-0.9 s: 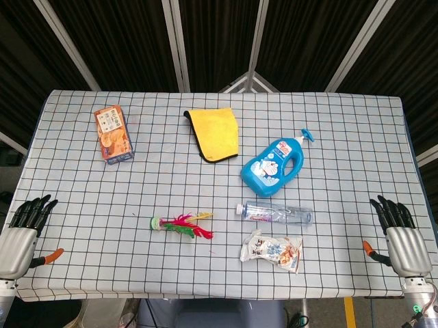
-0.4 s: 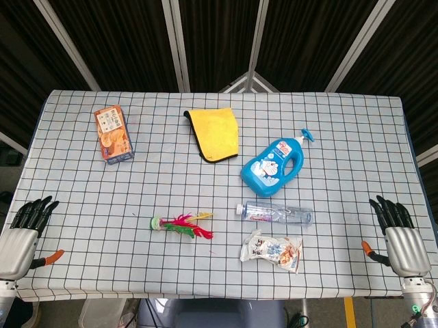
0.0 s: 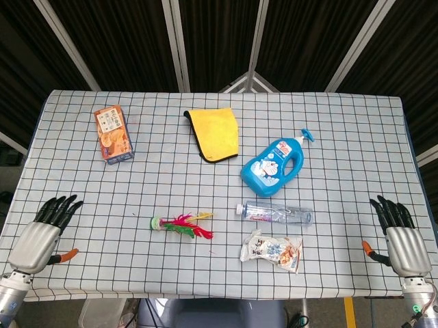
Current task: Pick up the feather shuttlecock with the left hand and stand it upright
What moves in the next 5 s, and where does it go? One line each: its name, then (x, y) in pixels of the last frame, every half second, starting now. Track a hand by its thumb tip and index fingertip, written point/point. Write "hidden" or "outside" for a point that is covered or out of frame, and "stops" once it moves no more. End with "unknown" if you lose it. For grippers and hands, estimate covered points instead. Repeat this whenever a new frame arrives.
colorful feather shuttlecock: (179, 225) (179, 225) (179, 225) (179, 225) (179, 225) (179, 224) (178, 223) (165, 209) (158, 204) (153, 204) (148, 208)
left robot hand: (77, 250)/(83, 202) (137, 246)/(146, 221) (167, 240)/(173, 227) (178, 235)/(181, 228) (181, 233)/(182, 228) (179, 232)/(180, 228) (174, 225)/(174, 221) (161, 216)/(160, 212) (153, 212)/(153, 208) (146, 212)/(147, 207) (133, 219)/(133, 197)

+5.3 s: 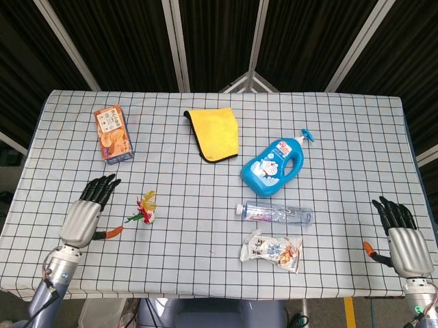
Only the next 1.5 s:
left robot hand: (123, 228)/(120, 180) (59, 243)/(51, 195) stops

